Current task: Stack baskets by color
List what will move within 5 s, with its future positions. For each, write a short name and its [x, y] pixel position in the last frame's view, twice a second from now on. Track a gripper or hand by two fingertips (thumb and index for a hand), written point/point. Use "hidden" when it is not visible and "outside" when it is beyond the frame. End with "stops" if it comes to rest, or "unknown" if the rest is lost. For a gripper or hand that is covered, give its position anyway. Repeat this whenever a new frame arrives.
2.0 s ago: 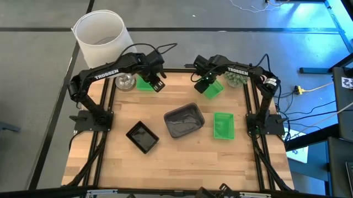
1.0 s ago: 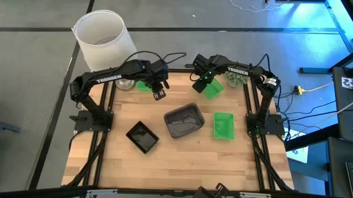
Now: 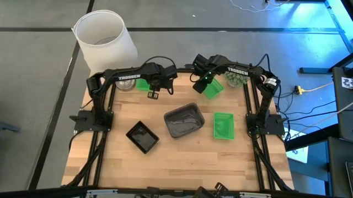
green plastic basket: [146, 83] [146, 83] [147, 82] [153, 85] [157, 86] [157, 86] [157, 86] [157, 86] [157, 86] [157, 86] [161, 88]
green plastic basket: [210, 87] [210, 87] [210, 87] [210, 87] [210, 87] [209, 87] [209, 86] [192, 80] [170, 72] [159, 78] [163, 81]
hand on the left: outside [137, 196]/[136, 191] [135, 195]/[138, 188] [144, 196]/[148, 190] outside outside outside outside outside outside outside
robot's left gripper: [158, 83]/[157, 86] [154, 83]/[153, 86] [155, 85]/[154, 87] [164, 88]/[163, 90] [167, 82]/[166, 85] [166, 76]/[166, 79] [166, 76]/[165, 79] [163, 76]/[163, 79] [153, 79]/[153, 82] [144, 77]/[145, 81] [145, 77]/[145, 80]
robot's right gripper: [201, 87]/[203, 84] [201, 87]/[203, 84] [201, 87]/[203, 84] [201, 87]/[203, 84] [200, 88]/[202, 85] [199, 89]/[202, 86] [201, 93]/[203, 90] [195, 83]/[195, 83] [169, 72]/[169, 72] [154, 79]/[155, 79] [158, 83]/[158, 83]

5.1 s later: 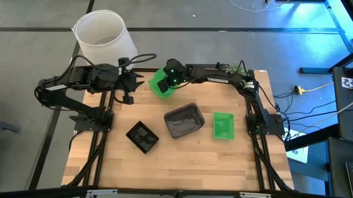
robot's right gripper: [161, 83]/[161, 83] [163, 81]/[163, 81] [162, 87]/[162, 87] [161, 91]/[163, 89] [162, 91]/[163, 89] [163, 93]/[164, 91] [164, 93]/[164, 93] [165, 93]/[165, 92] [165, 94]/[166, 91] [166, 92]/[167, 89] [185, 97]/[186, 93]

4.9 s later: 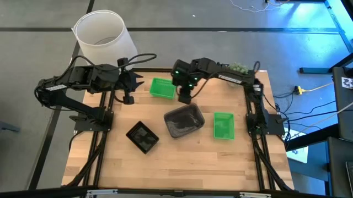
green plastic basket: [163, 88] [163, 88] [163, 88] [163, 88] [163, 88] [163, 88] [163, 88] [163, 88] [166, 88] [170, 88] [175, 88]
green plastic basket: [163, 88] [163, 88] [163, 88] [163, 88] [163, 88] [163, 88] [163, 88] [163, 88] [166, 88] [170, 87] [175, 87]
green plastic basket: [224, 126] [224, 126] [224, 126] [224, 126] [222, 116] [219, 103] [202, 85] [179, 78] [171, 82] [172, 85] [175, 86]
robot's left gripper: [144, 77]/[145, 81] [144, 77]/[145, 81] [144, 77]/[145, 81] [144, 77]/[145, 81] [144, 77]/[145, 81] [144, 77]/[145, 81] [144, 77]/[145, 81] [143, 75]/[144, 79] [142, 70]/[143, 73] stops
robot's right gripper: [178, 95]/[179, 92] [210, 109]/[211, 105] [222, 115]/[223, 112] [222, 115]/[222, 112] [223, 117]/[223, 114] [219, 100]/[219, 100] [208, 69]/[208, 69] [176, 63]/[176, 63] [166, 71]/[166, 71] [171, 74]/[171, 74] [173, 74]/[173, 74]

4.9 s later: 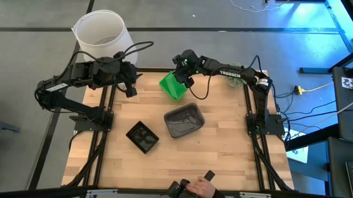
green plastic basket: [173, 87] [181, 89] [182, 89] [184, 90] stops
green plastic basket: [173, 87] [181, 88] [182, 88] [184, 89] stops
green plastic basket: [174, 86] [181, 87] [183, 87] [185, 88] stops
robot's left gripper: [142, 69]/[143, 73] [142, 69]/[143, 73] [142, 69]/[143, 73] [142, 70]/[143, 73] [142, 70]/[143, 73] [142, 70]/[143, 73] [136, 76]/[136, 76] [119, 79]/[119, 79] [111, 86]/[111, 86] [107, 88]/[107, 88] [103, 86]/[103, 86]
robot's right gripper: [173, 74]/[173, 74] [179, 75]/[179, 75] [181, 76]/[181, 76] [181, 78]/[181, 78] [181, 79]/[180, 77] [179, 77]/[178, 74] [182, 79]/[182, 78] [190, 82]/[190, 82] [204, 80]/[204, 80] [213, 85]/[213, 85] [226, 90]/[226, 90]

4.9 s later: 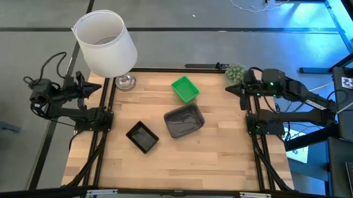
robot's left gripper: [102, 86]/[102, 86] [105, 87]/[105, 87] [112, 89]/[112, 89] [128, 95]/[128, 95] [138, 103]/[138, 103] stops
robot's right gripper: [224, 89]/[224, 89] [238, 93]/[238, 93] [245, 93]/[245, 93] [235, 92]/[235, 92] [223, 102]/[223, 102] [221, 106]/[221, 106] stops

